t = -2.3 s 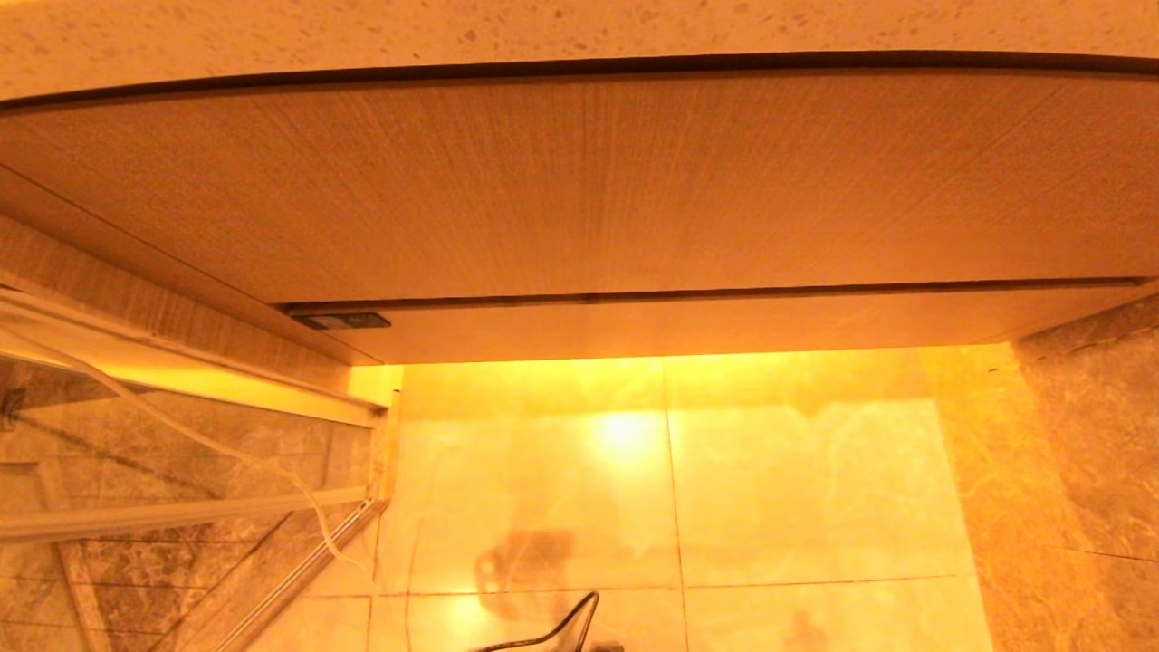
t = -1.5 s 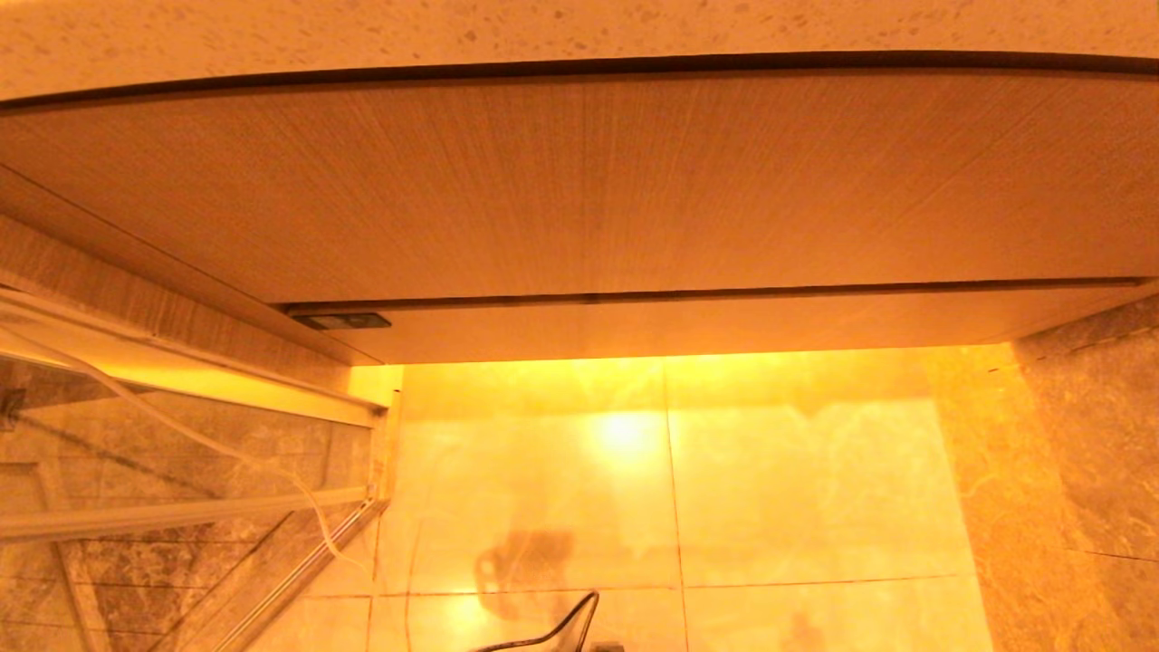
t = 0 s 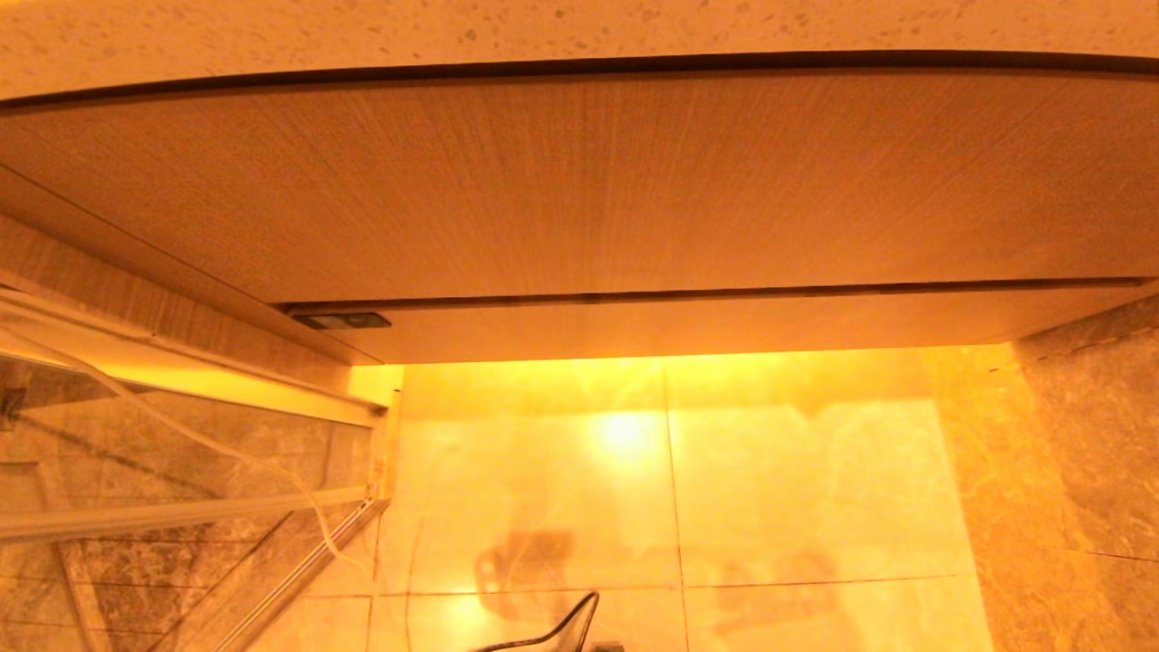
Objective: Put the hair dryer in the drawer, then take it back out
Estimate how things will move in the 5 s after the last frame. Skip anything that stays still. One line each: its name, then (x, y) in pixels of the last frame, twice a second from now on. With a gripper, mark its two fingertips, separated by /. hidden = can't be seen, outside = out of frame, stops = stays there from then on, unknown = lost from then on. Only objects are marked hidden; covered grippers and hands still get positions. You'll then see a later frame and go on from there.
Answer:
robot's right gripper: outside outside (1086, 560)/(1085, 555) (914, 483)/(914, 479) (889, 511)/(888, 507) (862, 495)/(862, 492) (809, 433)/(809, 430) (785, 407)/(784, 378) (773, 405)/(775, 335) (764, 403)/(773, 318) (742, 402)/(755, 317)

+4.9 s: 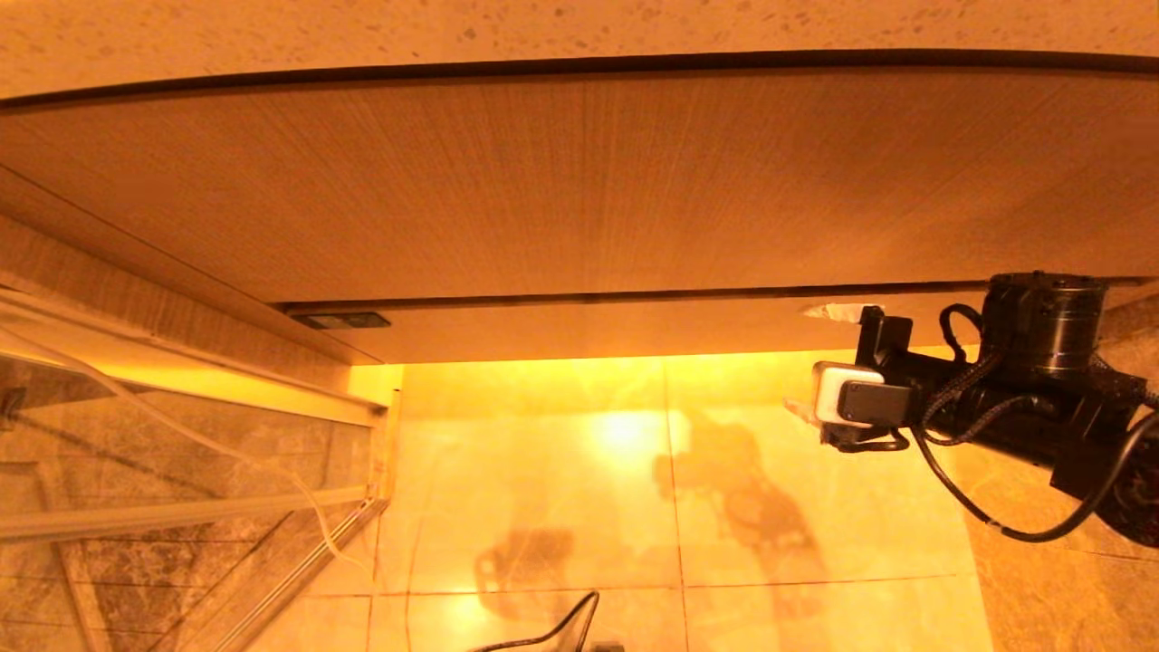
wooden drawer: (695, 272) (695, 272) (695, 272) (695, 272) (695, 272) (695, 272) (695, 272) (696, 278) (697, 297) (699, 316) (699, 320)
robot's right gripper: (750, 403)/(762, 316) (726, 393)/(742, 309) (714, 387)/(729, 304) (716, 368)/(734, 289) (727, 371)/(743, 293) (725, 370)/(741, 293) (721, 370)/(737, 294) (724, 396)/(734, 320) (733, 423)/(737, 346) (740, 432)/(741, 353) (762, 437)/(758, 355)

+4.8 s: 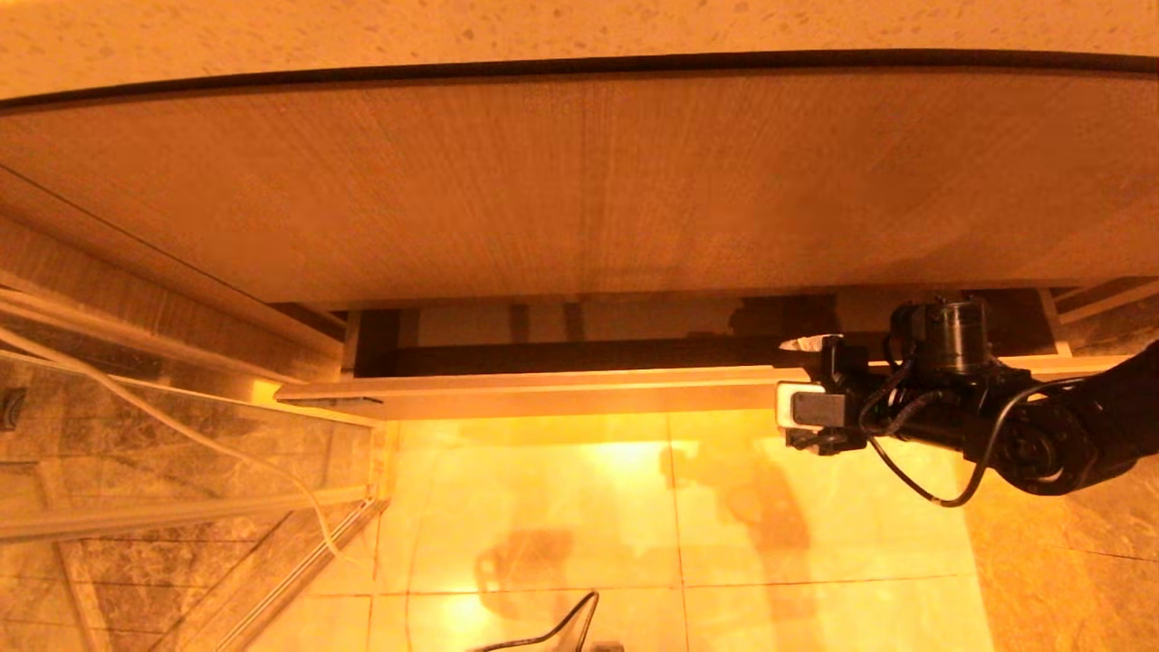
wooden drawer: (699, 319) (699, 324) (701, 338) (702, 361) (705, 397) (708, 424) (711, 447) (713, 469) stops
robot's right gripper: (749, 433)/(748, 353) (791, 452)/(780, 367) (822, 475)/(805, 383) (828, 471)/(813, 381) (842, 419)/(840, 407) (923, 438)/(923, 435) outside outside stops

